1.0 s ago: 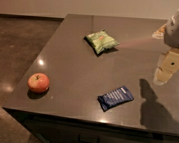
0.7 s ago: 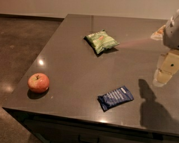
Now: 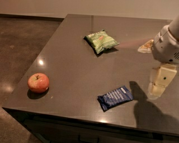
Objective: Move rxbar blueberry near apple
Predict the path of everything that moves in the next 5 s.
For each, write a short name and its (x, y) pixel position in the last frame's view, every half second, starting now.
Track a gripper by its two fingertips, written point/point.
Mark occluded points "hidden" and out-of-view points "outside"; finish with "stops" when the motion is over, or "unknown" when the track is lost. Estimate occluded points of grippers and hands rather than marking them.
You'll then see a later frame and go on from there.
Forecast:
blue RXBAR blueberry bar: (116, 99) (116, 99) (116, 99) (116, 99) (116, 99) (116, 99) (116, 101) (115, 97) (109, 97) (96, 97) (84, 97)
robot gripper: (138, 51)/(152, 98) (122, 62)/(140, 109) (113, 68)/(133, 115) (108, 72)/(129, 117) (106, 76)/(125, 117) (107, 82)/(121, 114) (110, 92)/(116, 107) (108, 89)/(114, 104) (102, 89)/(107, 104) (90, 89)/(94, 104) (78, 90)/(81, 104)

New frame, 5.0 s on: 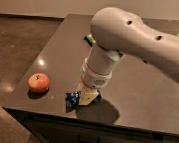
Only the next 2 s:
blue RXBAR blueberry bar: (84, 97) (79, 92) (74, 87) (73, 87) (73, 90)
robot gripper: (78, 90)/(81, 104) (74, 85)/(76, 99) (70, 80)/(71, 93) (69, 79)/(70, 95) (69, 75)/(69, 101)

